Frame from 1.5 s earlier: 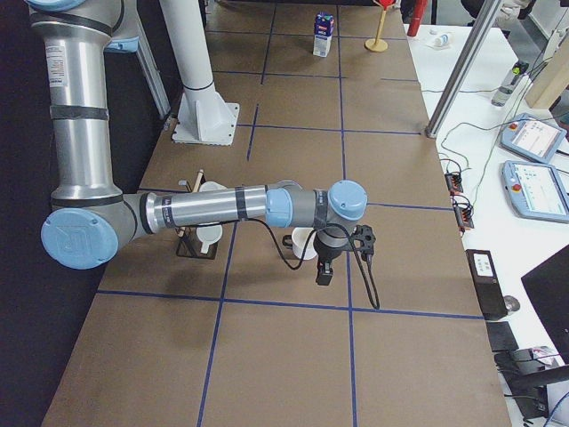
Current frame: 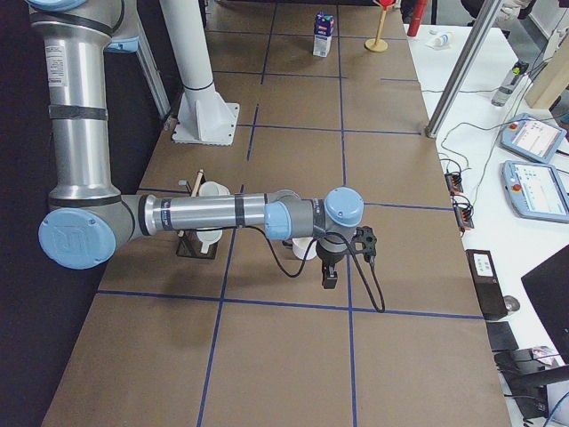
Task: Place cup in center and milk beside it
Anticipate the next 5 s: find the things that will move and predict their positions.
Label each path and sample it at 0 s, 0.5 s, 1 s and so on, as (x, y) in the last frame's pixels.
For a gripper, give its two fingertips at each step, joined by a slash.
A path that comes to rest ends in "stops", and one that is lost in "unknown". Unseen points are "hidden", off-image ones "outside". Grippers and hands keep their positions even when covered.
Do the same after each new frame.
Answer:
white cup with dark handle: (303, 244) (303, 244) (303, 244) (306, 237) (313, 222) (323, 180) (333, 131) (332, 125) stops
robot's left gripper: outside outside outside outside outside outside outside outside outside outside (331, 8)/(328, 15)
robot's right gripper: (323, 255)/(325, 284) (321, 240)/(323, 266) (314, 232)/(315, 255) (310, 237)/(310, 257) (310, 242)/(310, 244) (325, 179)/(325, 180) (333, 132)/(333, 133) (331, 125)/(331, 126) (328, 126)/(326, 132) (350, 117)/(344, 136) (352, 151)/(348, 172)

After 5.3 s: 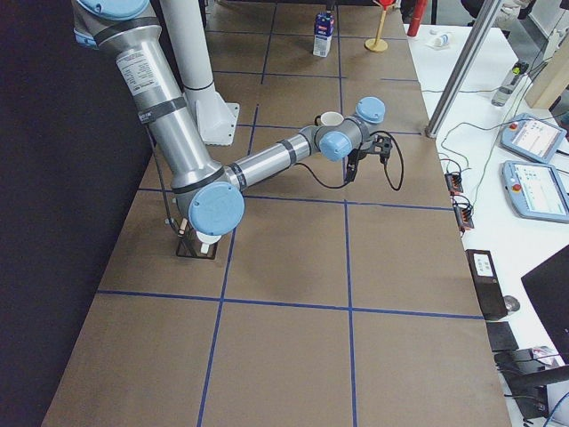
blue and white milk carton: (323, 35) (323, 35) (328, 36) (335, 37) (338, 47) (338, 76) (337, 101) stops
robot's left gripper: (330, 14)/(326, 20) (327, 20)/(323, 27) (325, 25)/(321, 32) (326, 27)/(324, 30) (341, 33)/(341, 37) (346, 69)/(347, 74) (338, 91)/(339, 96) (335, 95)/(335, 101) (339, 84)/(340, 96) (355, 42)/(357, 50) (359, 11)/(358, 17)
robot's right gripper: (350, 160)/(348, 180) (350, 164)/(347, 184) (349, 164)/(347, 184) (349, 161)/(346, 181) (350, 156)/(347, 177) (351, 156)/(349, 176) (351, 155)/(349, 176) (351, 155)/(349, 176) (352, 155)/(350, 176) (369, 175)/(368, 198) (376, 216)/(381, 244)

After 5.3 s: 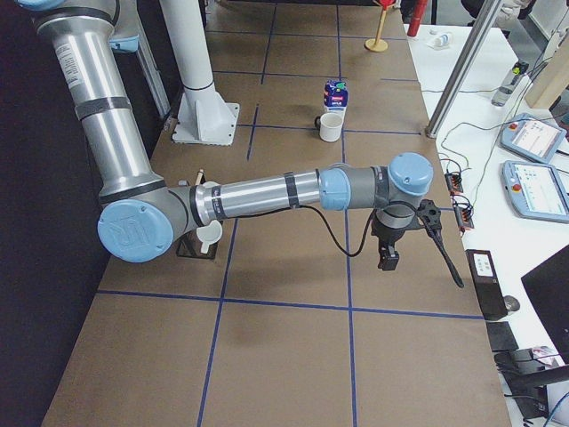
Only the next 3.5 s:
robot's left gripper: outside/(355, 4) outside outside outside outside outside outside outside
robot's right gripper: (375, 240)/(382, 270) (372, 265)/(378, 299) (370, 267)/(376, 301) (365, 267)/(369, 300) stops

